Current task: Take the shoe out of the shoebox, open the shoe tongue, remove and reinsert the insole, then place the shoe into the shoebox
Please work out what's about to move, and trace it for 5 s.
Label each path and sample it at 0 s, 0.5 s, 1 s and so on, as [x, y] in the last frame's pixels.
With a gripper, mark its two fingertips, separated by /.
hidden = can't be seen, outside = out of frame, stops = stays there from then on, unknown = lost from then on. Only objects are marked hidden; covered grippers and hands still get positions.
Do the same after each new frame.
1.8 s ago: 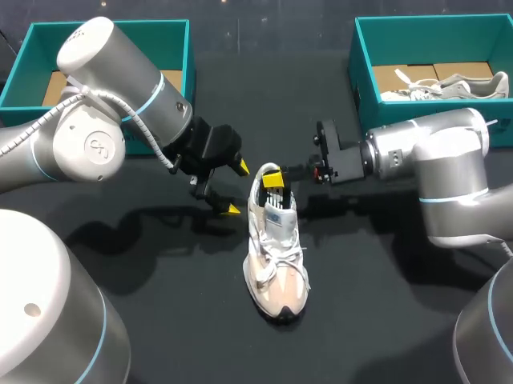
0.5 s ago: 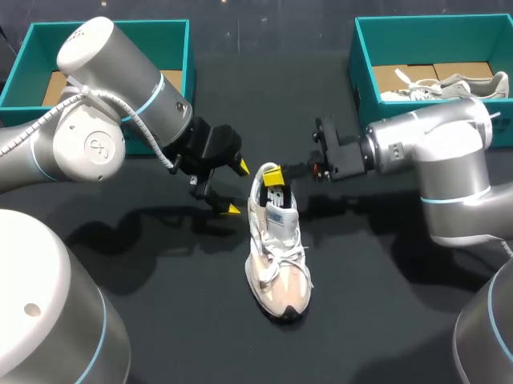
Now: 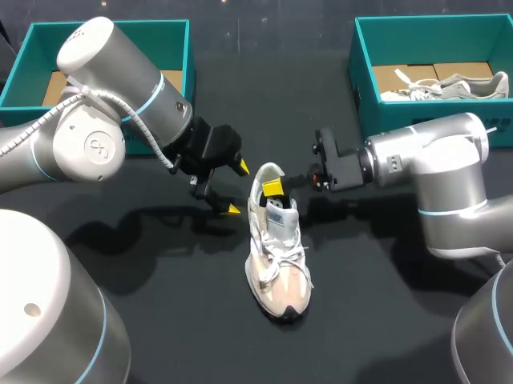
robot's left gripper: [244, 178]/[236, 212] [252, 161]/[240, 197] [233, 146]/[214, 183] [191, 129]/[169, 164] [161, 114]/[135, 147] [138, 102]/[107, 134] stops
robot's right gripper: [263, 192]/[263, 191] [266, 185]/[268, 180] [287, 181]/[290, 178] [314, 173]/[319, 172] [326, 167]/[333, 167] [312, 159]/[312, 159] [296, 156]/[296, 156] [272, 161]/[272, 161] [275, 177]/[275, 177] [278, 185]/[278, 185] [280, 201]/[280, 201]

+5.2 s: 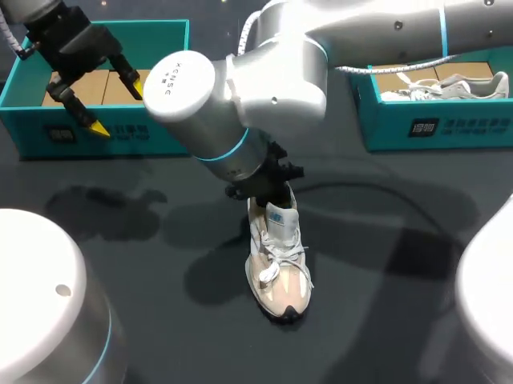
robot's right gripper: [285, 206]/[285, 206] [285, 210]/[285, 210] [280, 203]/[280, 203] [277, 215]/[277, 215] [282, 211]/[282, 211] [279, 220]/[279, 220] [271, 207]/[271, 207] [271, 207]/[271, 207] [269, 212]/[272, 211] [260, 218]/[283, 215] [250, 222]/[294, 217]

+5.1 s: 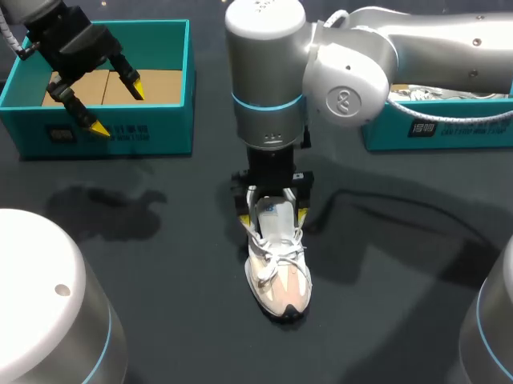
robot's right gripper: [249, 223]/[294, 218] [250, 232]/[296, 228] [261, 246]/[291, 244] [268, 237]/[285, 235] [272, 221]/[284, 219] [274, 225]/[284, 223] [279, 236]/[287, 235] [274, 218]/[284, 215] [270, 210]/[282, 206] [256, 188]/[274, 168] [251, 196]/[262, 156]

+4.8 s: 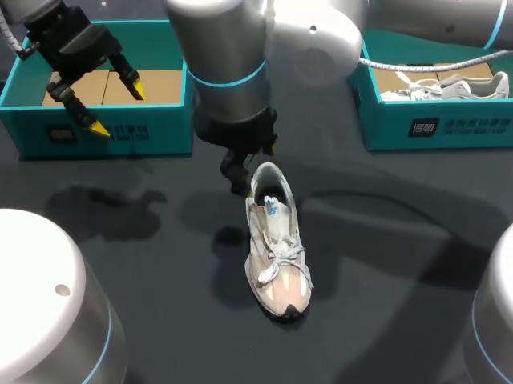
white and beige sneaker: [277, 244] [277, 244] [277, 244] [277, 244] [277, 244] [277, 244] [277, 243] [277, 242] [276, 238] [285, 204] [307, 162]
robot's right gripper: [247, 196]/[266, 159] [257, 188]/[261, 148] [263, 187]/[263, 149] [268, 187]/[264, 151] [270, 190]/[265, 159] [270, 192]/[265, 167] [267, 193]/[263, 170] [266, 191]/[264, 180] [265, 188]/[264, 181] [272, 157]/[270, 151] [296, 108]/[294, 102]

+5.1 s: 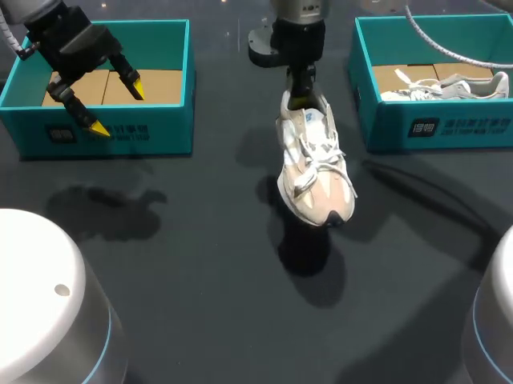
white and beige sneaker: [313, 154] [326, 134] [339, 114] [369, 78] [388, 59] [416, 33] [437, 11] [456, 4] [484, 1] [482, 0] [461, 0]
robot's right gripper: [297, 104]/[295, 98] [303, 89]/[302, 83] [311, 78]/[309, 72] [345, 22]/[342, 17] [355, 18]/[351, 12] outside outside outside outside outside outside

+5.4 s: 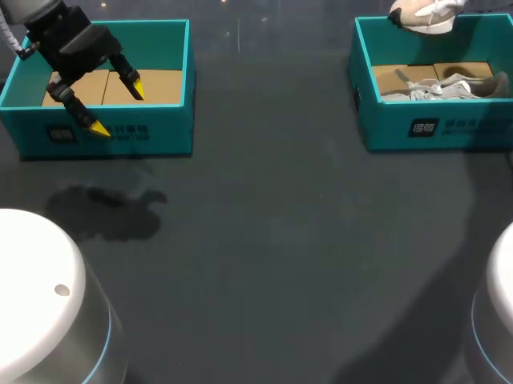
white and beige sneaker: [445, 0] [442, 3] [440, 9] [440, 15] [441, 21] [442, 26] [440, 33] [438, 38] [438, 42] [436, 50] [435, 54]
robot's right gripper: outside outside outside [506, 7]/outside [509, 14]/outside [506, 20]/outside [501, 27]/[509, 25] [498, 33]/[506, 31] [496, 36]/[504, 34] [493, 46]/[501, 45] [490, 52]/[497, 51]

